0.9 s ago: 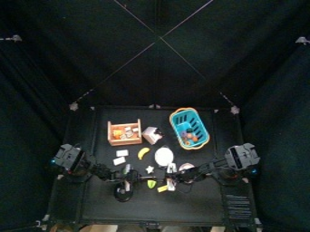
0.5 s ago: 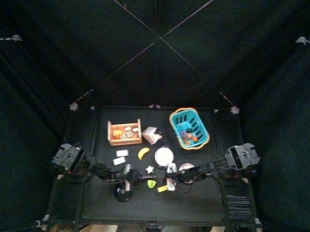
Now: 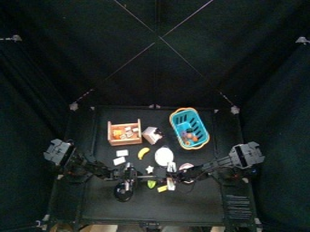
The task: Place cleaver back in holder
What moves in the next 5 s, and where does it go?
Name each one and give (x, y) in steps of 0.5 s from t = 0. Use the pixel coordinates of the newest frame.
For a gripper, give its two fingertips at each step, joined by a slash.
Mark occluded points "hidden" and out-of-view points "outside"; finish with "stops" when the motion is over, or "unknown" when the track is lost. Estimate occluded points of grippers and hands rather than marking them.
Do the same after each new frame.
toy cleaver: (149, 177) (150, 174) (152, 168) (155, 155) (157, 144) (157, 139) (156, 137) (156, 136) stops
robot's left gripper: (146, 173)/(145, 181) (145, 166)/(145, 178) (138, 154)/(139, 165) (130, 140)/(132, 151) (128, 143)/(129, 154) stops
robot's right gripper: (159, 178)/(160, 174) (161, 177)/(161, 173) (164, 172)/(165, 169) (166, 160)/(168, 158) (167, 150)/(170, 148) (168, 145)/(170, 142) (166, 144)/(169, 141) (166, 142)/(169, 139) (166, 142)/(168, 139) (165, 142)/(167, 139) (163, 140)/(165, 138)

